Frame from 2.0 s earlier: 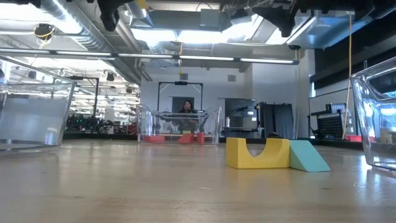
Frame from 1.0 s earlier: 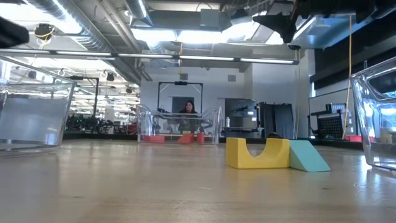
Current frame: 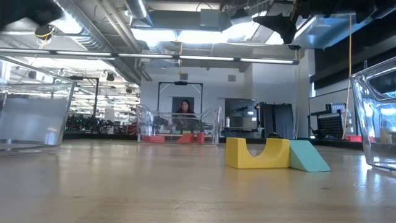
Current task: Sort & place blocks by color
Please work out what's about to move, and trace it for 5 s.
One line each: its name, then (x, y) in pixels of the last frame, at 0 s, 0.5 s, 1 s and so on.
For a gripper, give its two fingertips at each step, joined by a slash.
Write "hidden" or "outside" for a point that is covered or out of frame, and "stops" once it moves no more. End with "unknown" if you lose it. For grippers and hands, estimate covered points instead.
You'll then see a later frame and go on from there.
yellow arch block: (257, 154) (257, 154) (257, 154) (257, 154) (257, 154) (257, 154) (257, 154) (253, 128) (246, 86) (239, 44) (194, 27)
teal wedge block: (308, 157) (308, 157) (308, 157) (308, 157) (308, 157) (308, 157) (308, 157) (313, 157) (322, 157) (331, 157) (335, 157)
robot's left gripper: outside outside (169, 8)/outside (168, 8)/outside (168, 10)/outside (167, 15)/outside (167, 16)/outside (167, 17)/outside (164, 4)/outside (164, 10)/outside (166, 17)/outside
robot's right gripper: outside/(253, 20) outside/(252, 18) outside/(252, 18) outside/(252, 21) outside/(250, 47) (255, 112)/(232, 121) (258, 174)/(236, 164) (243, 167)/(237, 164) (236, 95)/(235, 101) (229, 33)/(227, 44) (219, 15)/(218, 26)

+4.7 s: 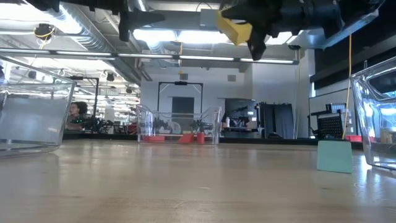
yellow arch block: (236, 27) (167, 27) (98, 28) (48, 46) (24, 93) (1, 139) stops
robot's left gripper: (165, 16)/outside (167, 16)/outside outside outside outside outside outside outside outside outside outside
robot's right gripper: (222, 17)/(220, 29) (215, 22)/(214, 33) (104, 25)/(109, 39) (11, 13)/(23, 31) outside/(37, 46) (136, 47)/(134, 73) (243, 58)/(240, 88) outside/(230, 22) outside/(230, 21) outside/(230, 22) outside/(230, 19)

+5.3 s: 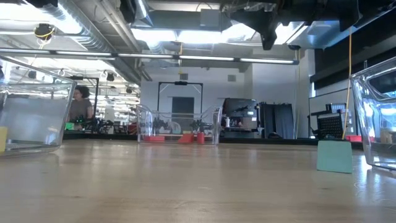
teal wedge block: (335, 157) (335, 157) (335, 157) (335, 157) (335, 157) (335, 157) (335, 157) (335, 157) (335, 157) (331, 157) (322, 157)
robot's right gripper: outside/(230, 17) (233, 3)/(232, 8) (233, 3)/(232, 5) (249, 3)/(242, 29) (315, 51)/(266, 75) (351, 105)/(290, 120) (336, 107)/(304, 130) (337, 137)/(326, 145) (376, 167)/(360, 161) (345, 175)/(342, 168) (326, 178)/(319, 171)

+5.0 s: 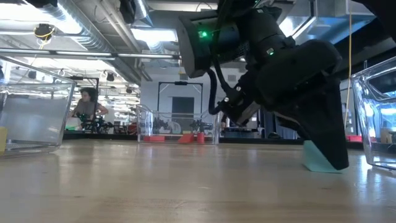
teal wedge block: (322, 157) (311, 155) (311, 155) (311, 155) (311, 155) (311, 155) (311, 155) (307, 155) (286, 154) (261, 152) (236, 150)
robot's right gripper: (326, 178)/(319, 171) (223, 151)/(230, 148) (264, 101)/(250, 107) (281, 78)/(244, 87) (274, 95)/(273, 112) (296, 99)/(302, 115) (327, 128)/(331, 140) (342, 138)/(344, 156) (309, 136)/(316, 158) (295, 139)/(297, 158) (240, 135)/(251, 152)

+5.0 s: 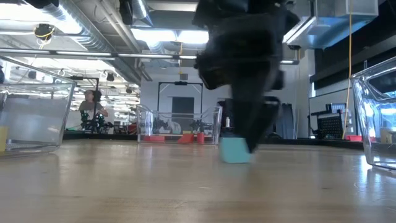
teal wedge block: (236, 150) (186, 148) (186, 148) (186, 148) (186, 148) (186, 148) (186, 148) (186, 148) (188, 148) (194, 147) (260, 115)
robot's right gripper: (240, 135)/(251, 152) (186, 75)/(197, 99) (236, 48)/(231, 76) (196, 25)/(208, 62) (198, 23)/(221, 63) (194, 46)/(221, 75) (167, 86)/(203, 100) (170, 139)/(211, 143) (170, 153)/(209, 153) (193, 155)/(207, 153) (254, 125)/(262, 123)

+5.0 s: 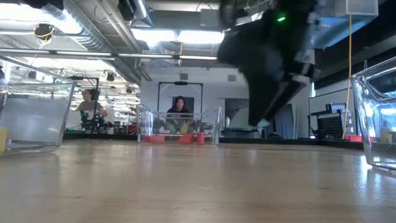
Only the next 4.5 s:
teal wedge block: (260, 115) (218, 18) (216, 5) (217, 9) (224, 9) hidden hidden hidden hidden hidden
robot's left gripper: outside (162, 3)/(162, 2) (180, 24)/(181, 6) (180, 1)/outside (180, 4)/outside (180, 3)/outside (180, 3)/outside (180, 4)/outside (180, 4)/outside outside
robot's right gripper: (254, 125)/(262, 123) (223, 20)/(227, 33) (223, 2)/(223, 14) (222, 8)/(221, 19) (230, 8)/(229, 19) outside outside outside outside outside

